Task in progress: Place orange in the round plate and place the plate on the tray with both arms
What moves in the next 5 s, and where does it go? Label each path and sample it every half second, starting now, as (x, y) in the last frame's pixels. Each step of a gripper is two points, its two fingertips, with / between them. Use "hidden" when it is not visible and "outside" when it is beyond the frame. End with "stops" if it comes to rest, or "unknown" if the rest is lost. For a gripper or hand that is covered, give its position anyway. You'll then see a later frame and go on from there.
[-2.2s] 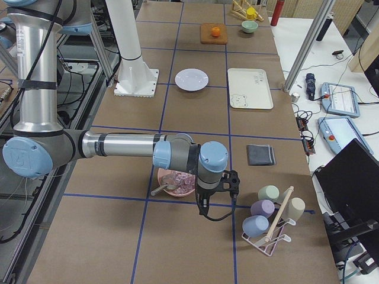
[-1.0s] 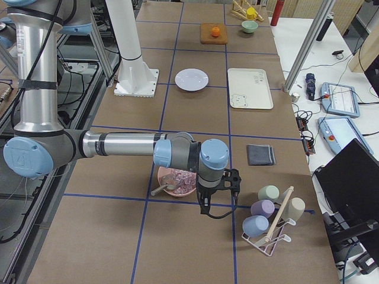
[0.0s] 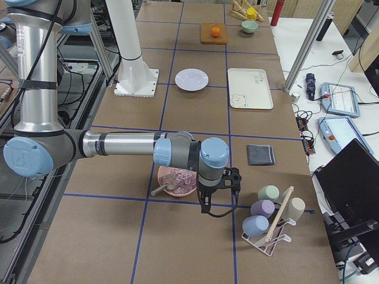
robot's left gripper: outside outside (222, 2)/(222, 7) (219, 17)/(220, 22) (218, 23)/(218, 29) (217, 27)/(217, 33) (217, 29)/(218, 34) (216, 30)/(216, 35) (214, 30)/(215, 35) (214, 30)/(215, 34) (219, 37)/(221, 41)
robot's right gripper: (204, 187)/(204, 208) (211, 181)/(212, 203) (214, 178)/(216, 200) (214, 178)/(216, 199) (215, 177)/(216, 199) (215, 177)/(216, 199) (215, 177)/(216, 198) (215, 177)/(216, 199) (215, 176)/(216, 197) (218, 162)/(220, 182) (227, 129)/(227, 146)

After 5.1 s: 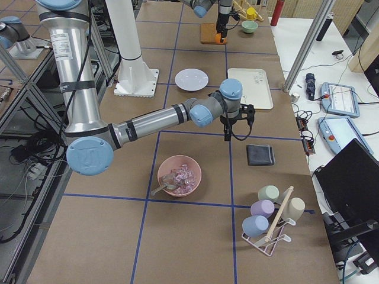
orange: (220, 38) hidden hidden hidden hidden hidden hidden (192, 79) stops
robot's left gripper: (218, 39)/(221, 43) (207, 58)/(211, 63) (199, 73)/(202, 78) (193, 77)/(196, 83) (194, 67)/(197, 74) (211, 49)/(213, 56) (217, 43)/(218, 49) stops
robot's right gripper: (227, 124)/(227, 140) (221, 100)/(219, 114) (211, 82)/(209, 96) (208, 78)/(207, 92) (205, 78)/(203, 92) (196, 79)/(195, 93) (192, 82)/(191, 95) (190, 80)/(188, 93) (188, 80)/(186, 93) (189, 80)/(187, 93) (189, 77)/(187, 90)

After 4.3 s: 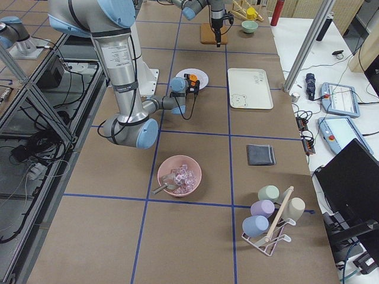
orange: (192, 79) (193, 78) (193, 76) (197, 72) (203, 64) (210, 56) (239, 62) (244, 68) (248, 75) (251, 80) (251, 80)
round white plate: (192, 79) (192, 78) (193, 77) (196, 73) (203, 65) (210, 59) (240, 64) (244, 71) (247, 78) (249, 83) (249, 83)
robot's left gripper: (217, 42)/(218, 48) (217, 42)/(218, 48) (216, 42)/(218, 49) (216, 42)/(218, 49) (219, 32)/(219, 39) (222, 16)/(221, 23) (223, 11)/(221, 19) stops
robot's right gripper: (189, 80)/(187, 93) (189, 78)/(187, 91) (190, 76)/(188, 88) (190, 78)/(189, 81) (193, 73)/(192, 74) (205, 64)/(205, 65) (232, 66)/(231, 68) (245, 75)/(244, 76) (243, 80)/(242, 82) (235, 90)/(230, 97) (229, 107)/(226, 118)

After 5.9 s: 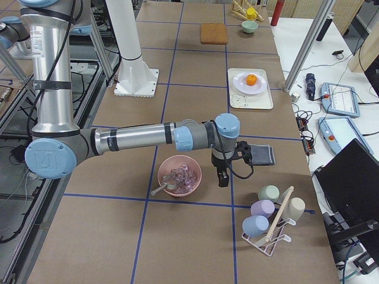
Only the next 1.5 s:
robot's right gripper: (216, 167)/(221, 185) (213, 182)/(215, 203) (208, 186)/(208, 208) (207, 186)/(207, 207)

